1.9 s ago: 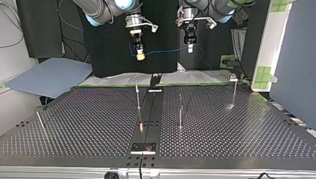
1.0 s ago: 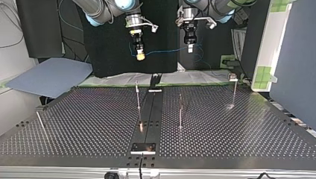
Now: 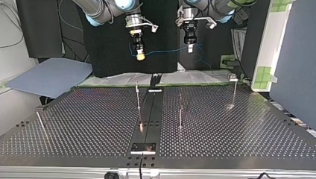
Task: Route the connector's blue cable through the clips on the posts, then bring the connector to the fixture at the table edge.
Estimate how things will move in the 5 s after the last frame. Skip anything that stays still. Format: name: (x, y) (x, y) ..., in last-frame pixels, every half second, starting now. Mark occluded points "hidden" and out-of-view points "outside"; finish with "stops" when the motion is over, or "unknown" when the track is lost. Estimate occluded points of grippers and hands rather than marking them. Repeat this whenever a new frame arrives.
robot's left gripper: (190, 52) (190, 52) (190, 52) (190, 52) (190, 52) (190, 52) (190, 52) (190, 52) (191, 51) (182, 53) (181, 53)

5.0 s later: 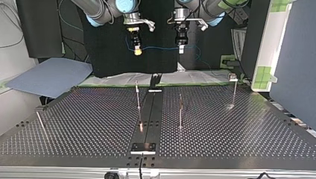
thin blue cable with connector: (169, 49) (170, 58) (169, 69) (168, 77) (172, 84) (175, 90) (174, 93) (174, 94) (173, 95) (172, 94) (170, 102)
robot's left gripper: (181, 53) (183, 60) (187, 71) (190, 79) (197, 88) (205, 96) (203, 99) (203, 102) (201, 106) (202, 111) (200, 114)
robot's right gripper: (138, 51) (140, 62) (134, 73) (128, 80) (130, 85) (133, 92) (132, 94) (130, 95) (129, 95) (127, 96) (122, 99)

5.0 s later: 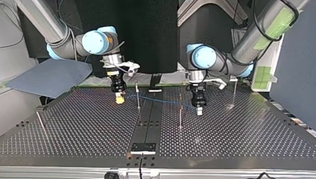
robot's left gripper: (200, 114) (204, 116) (202, 119) (203, 119) (202, 119) (203, 119) (203, 115) (200, 112) (199, 108) (196, 95) (189, 90)
robot's right gripper: (122, 99) (117, 102) (123, 105) (125, 113) (125, 114) (127, 112) stops

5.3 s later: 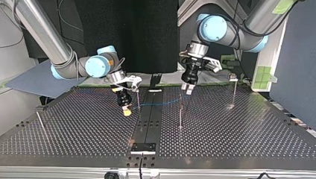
robot's left gripper: (186, 91) (189, 91) (190, 90) (190, 90) (187, 92) (176, 92) (165, 86) (165, 92) (170, 97) (167, 99) (168, 105)

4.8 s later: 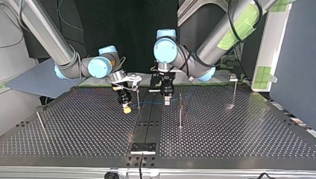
thin blue cable with connector: (174, 101) (174, 101) (174, 101) (174, 101) (174, 102) (174, 101) (173, 99) (171, 95) (170, 90) (170, 87) (170, 86)
robot's left gripper: (167, 101) (166, 105) (168, 106) (169, 110) (170, 110) (170, 109) (170, 106) (164, 97) (161, 91) (159, 87) (157, 86)
robot's right gripper: (128, 108) (129, 108) (129, 108) (129, 108) (130, 107) (130, 107) (125, 106) (124, 103) (124, 96) (123, 92) (122, 86)

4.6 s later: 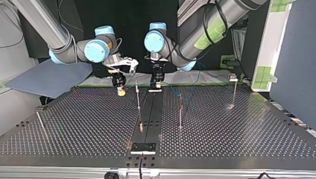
robot's left gripper: (159, 87) (157, 85) (156, 82) (155, 81) (155, 81) (154, 81) (153, 81) (151, 84) (150, 84) (153, 91) (154, 89)
robot's right gripper: (123, 91) (121, 84) (119, 84) (119, 82) (119, 80) (116, 82) (113, 84) (108, 85) stops

